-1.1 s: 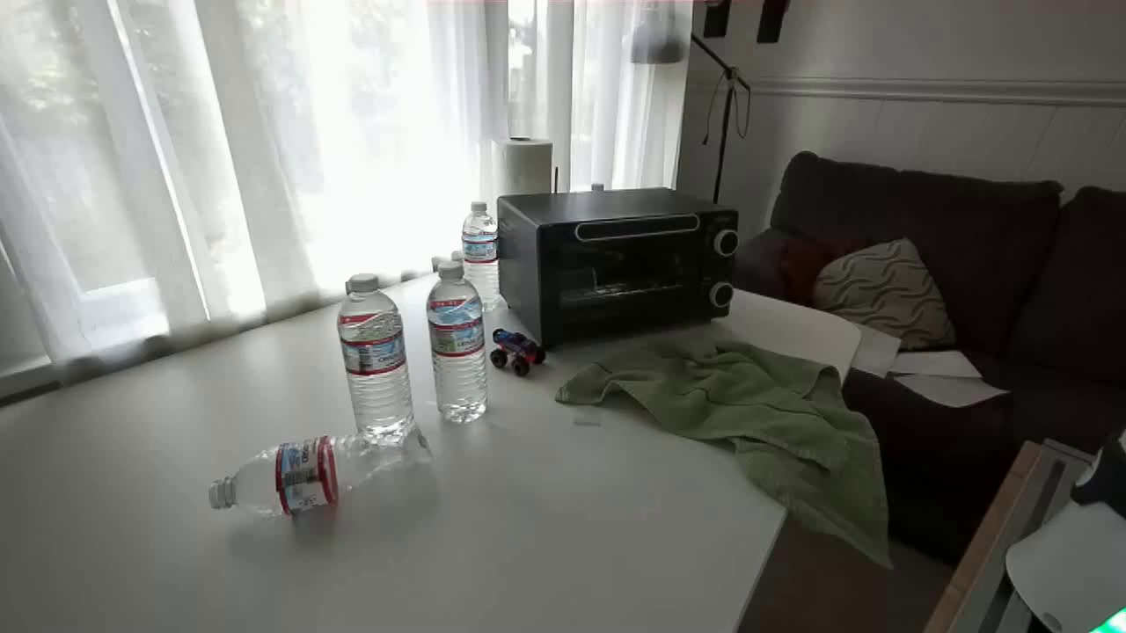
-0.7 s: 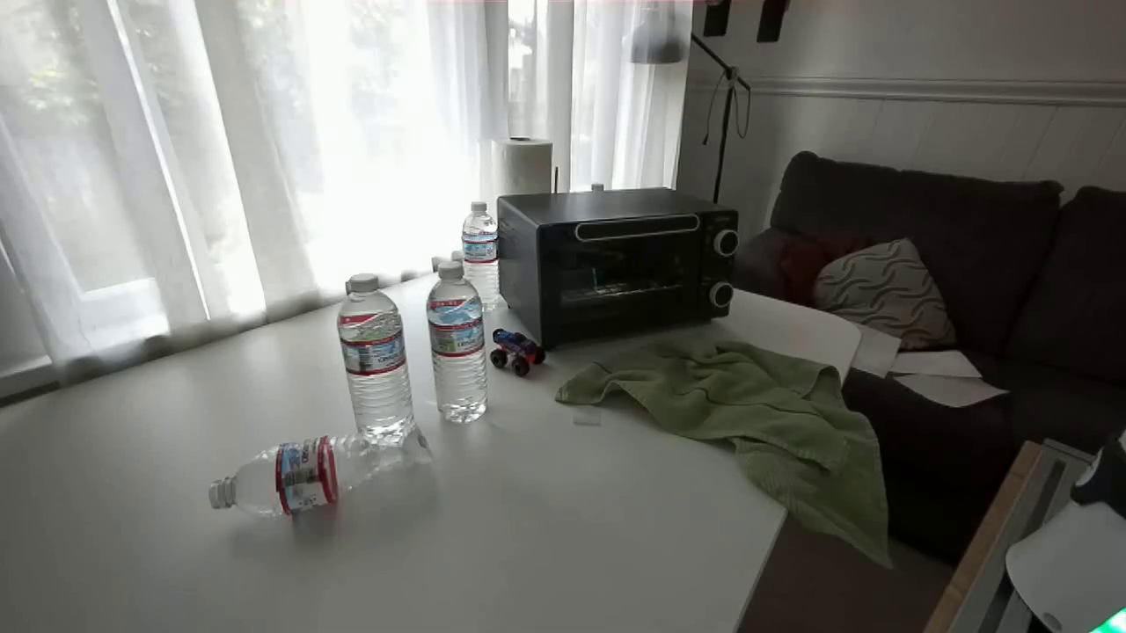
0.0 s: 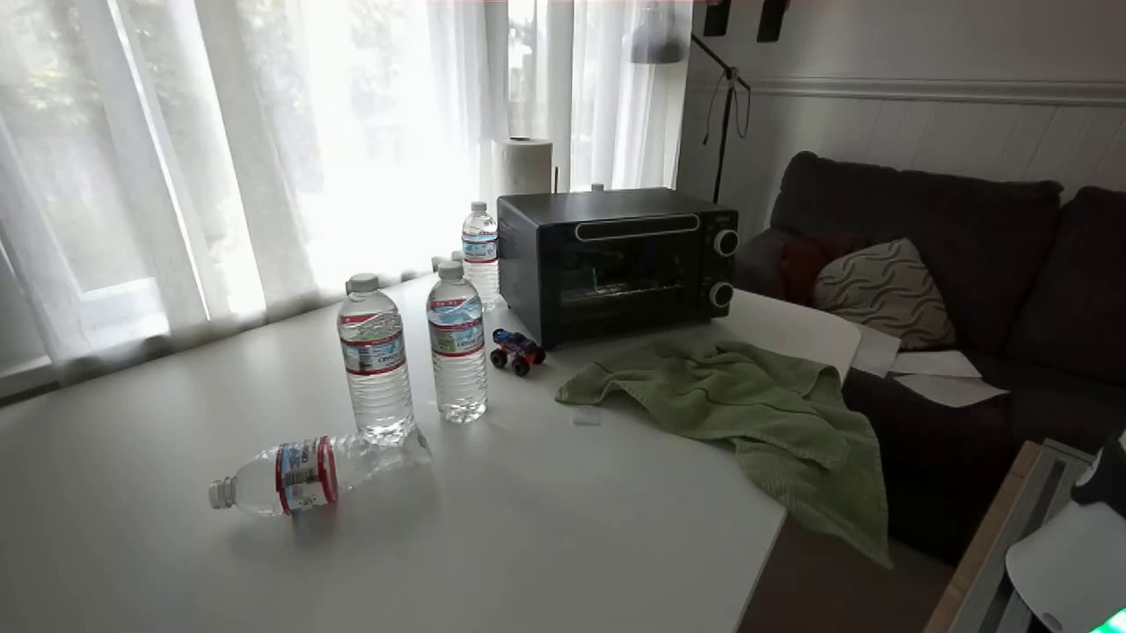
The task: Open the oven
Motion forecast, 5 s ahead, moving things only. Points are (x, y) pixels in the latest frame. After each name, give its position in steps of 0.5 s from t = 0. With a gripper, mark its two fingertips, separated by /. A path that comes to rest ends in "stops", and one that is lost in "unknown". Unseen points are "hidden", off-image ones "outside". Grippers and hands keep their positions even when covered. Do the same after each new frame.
glass toaster oven door: (632, 269) (632, 269) (632, 269) (632, 269) (632, 269) (632, 269) (632, 269) (632, 269) (633, 271) (638, 276) (645, 288)
gripper: (767, 42)/(717, 39) (756, 64)/(707, 62) (734, 108)/(684, 107) (705, 154)/(672, 156) (670, 187)/(664, 187) (651, 200)/(651, 200) (649, 210)/(648, 210) (648, 215)/(648, 215) (651, 220)/(650, 220) (668, 232)/(668, 232) (683, 261)/(682, 261)

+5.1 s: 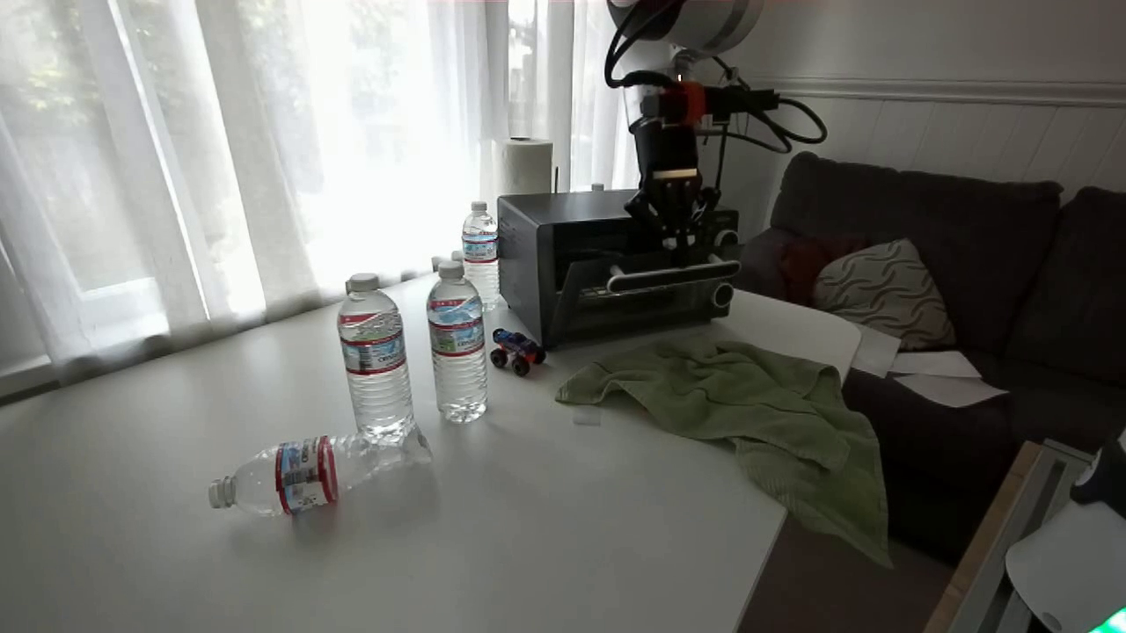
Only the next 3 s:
glass toaster oven door: (646, 290) (658, 324) (663, 346) stops
gripper: (684, 266)/(683, 267) (694, 307)/(693, 307) (691, 310)/(691, 310) (685, 239)/(674, 239) (671, 174)/(633, 174) (672, 157)/(619, 155) (672, 158)/(619, 156)

